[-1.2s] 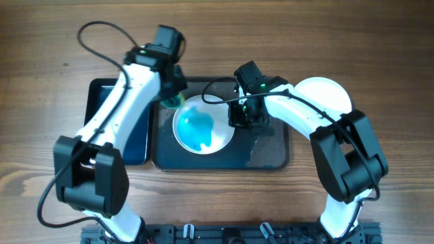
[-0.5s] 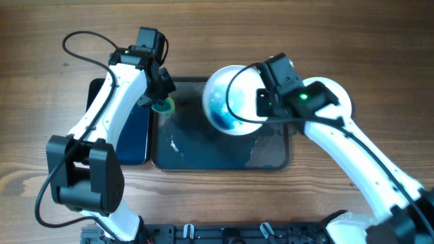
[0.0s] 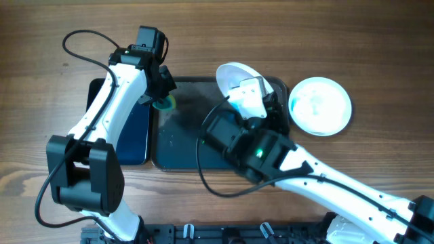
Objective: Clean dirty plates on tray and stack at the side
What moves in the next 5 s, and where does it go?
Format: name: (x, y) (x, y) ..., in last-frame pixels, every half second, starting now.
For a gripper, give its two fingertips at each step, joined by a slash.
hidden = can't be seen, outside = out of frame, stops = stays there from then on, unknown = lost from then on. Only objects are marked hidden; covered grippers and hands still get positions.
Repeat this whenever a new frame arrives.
white plate with blue liquid: (245, 91) (235, 91) (266, 97) (296, 102) (320, 106) stops
green sponge: (164, 102) (164, 102) (164, 103) (164, 105) (157, 108) (141, 115) (133, 123) (127, 130) stops
robot's left gripper: (161, 93)/(161, 93) (161, 92)/(161, 92) (162, 92)/(162, 92) (162, 93)/(162, 93) (157, 99)/(157, 99) (127, 109)/(127, 109) (100, 130)/(133, 120) (102, 93)/(136, 78) stops
robot's right gripper: (275, 93)/(275, 93) (265, 95)/(265, 95) (331, 90)/(331, 90) (352, 116)/(353, 116) (334, 121)/(342, 128) (310, 85)/(323, 91) (302, 88)/(315, 92) (310, 79)/(347, 83) (320, 82)/(363, 86) (326, 68)/(374, 60) (306, 120)/(346, 110)

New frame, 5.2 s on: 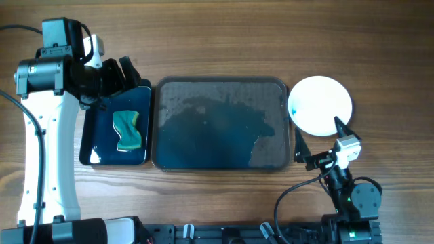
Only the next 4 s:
robot's left gripper: (104, 92)/(138, 78) (104, 92)/(138, 78) (104, 92)/(138, 78) (104, 67)/(141, 63) (109, 122)/(144, 119) (102, 125)/(140, 123) (111, 131)/(146, 128) stops

